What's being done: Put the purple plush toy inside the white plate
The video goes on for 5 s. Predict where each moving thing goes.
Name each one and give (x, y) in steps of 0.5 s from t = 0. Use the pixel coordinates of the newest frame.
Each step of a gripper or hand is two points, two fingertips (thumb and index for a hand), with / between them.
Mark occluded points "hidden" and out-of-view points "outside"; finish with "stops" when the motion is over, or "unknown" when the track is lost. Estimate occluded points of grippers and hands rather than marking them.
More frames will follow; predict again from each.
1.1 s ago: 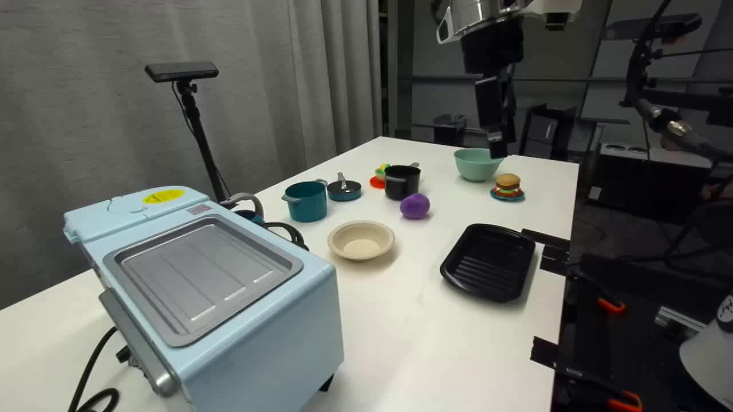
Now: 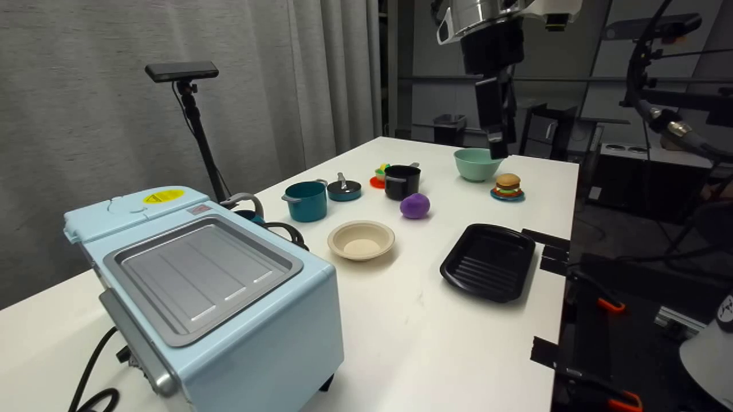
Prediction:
human hand: outside outside (707, 159)/(696, 169) (703, 175)/(691, 188) (705, 190)/(692, 206) (712, 199)/(700, 211) (717, 203)/(704, 213) (716, 207)/(702, 220) (707, 171)/(696, 187) (697, 159)/(684, 174) (708, 160)/(699, 173)
gripper: (508, 142)/(500, 156) (497, 127)/(483, 138) (439, 134)/(417, 142) (409, 159)/(386, 169) (411, 173)/(389, 184) (416, 188)/(393, 199) (432, 181)/(410, 192) (430, 179)/(408, 191) (421, 185)/(400, 197) (419, 189)/(398, 201) (418, 199)/(398, 213)

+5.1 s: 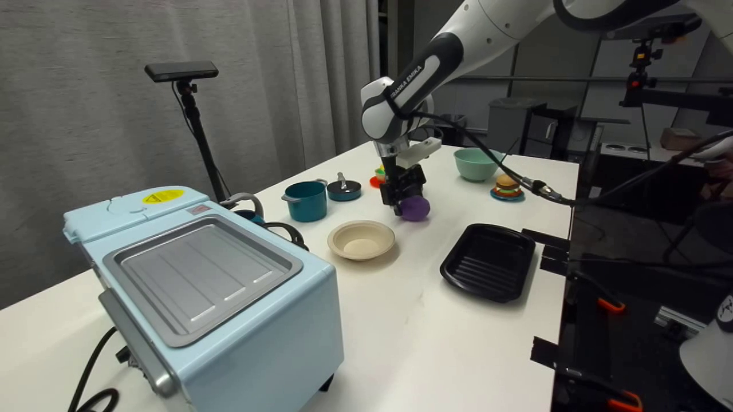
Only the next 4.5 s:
purple plush toy: (415, 207) (423, 202) (410, 164) (371, 157) (346, 180) (352, 208) (356, 224) (354, 230) (352, 236) (352, 238)
human hand: (710, 160)/(701, 173) (724, 180)/(715, 192) (712, 90)/(703, 98) (683, 116)/(672, 127) (673, 141)/(654, 159) (679, 158)/(657, 175) (684, 154)/(664, 172) (683, 144)/(665, 157) (683, 133)/(665, 143) outside
gripper: (420, 199)/(401, 214) (429, 202)/(418, 211) (412, 167)/(407, 171) (368, 156)/(362, 161) (344, 181)/(338, 186) (350, 211)/(345, 216) (356, 227)/(350, 232) (360, 217)/(344, 231) (362, 198)/(342, 214) (364, 195)/(345, 211)

